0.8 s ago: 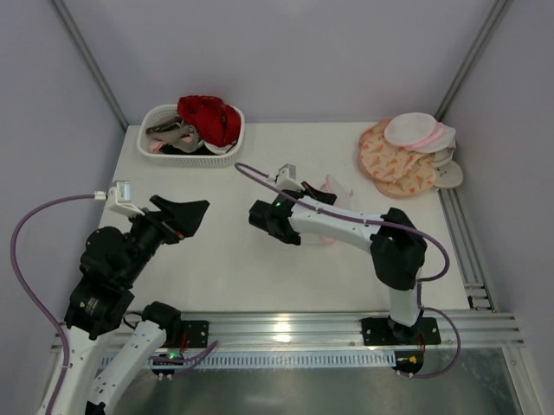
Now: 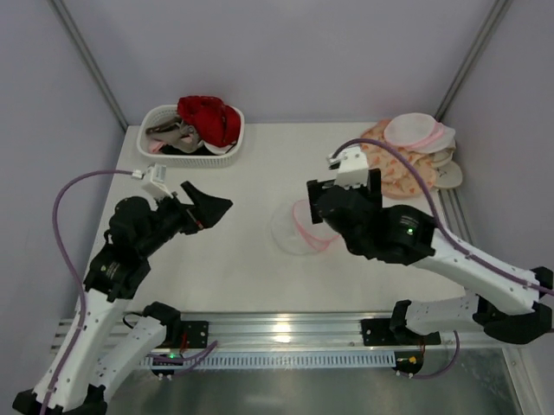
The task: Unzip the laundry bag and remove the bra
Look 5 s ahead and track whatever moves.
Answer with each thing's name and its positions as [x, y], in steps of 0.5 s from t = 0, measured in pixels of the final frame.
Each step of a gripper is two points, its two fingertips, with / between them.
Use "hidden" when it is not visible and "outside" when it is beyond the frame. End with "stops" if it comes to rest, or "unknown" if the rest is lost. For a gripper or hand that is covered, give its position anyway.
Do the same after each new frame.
white mesh laundry bag with pink trim: [306, 226] [306, 226] [306, 226] [312, 224] [328, 216] [340, 209] [343, 150] [327, 130] [342, 139] stops
robot's left gripper: [211, 207]/[232, 201] [250, 222]/[271, 215] [273, 240]/[297, 232] [282, 227]/[307, 218] [300, 228]/[314, 223] [321, 214]/[322, 214] [324, 147]/[325, 147] [305, 132]/[305, 132] [327, 156]/[333, 138] [308, 134]/[324, 121] [277, 196]/[303, 197]
robot's right gripper: [320, 196]/[359, 189] [348, 212]/[381, 219] [356, 219]/[384, 230] [363, 225]/[391, 235] [368, 226]/[395, 236] [372, 230]/[399, 240] [385, 233]/[413, 244] [390, 236]/[419, 247] [383, 236]/[412, 246] [378, 237]/[407, 245] [342, 227]/[371, 229]

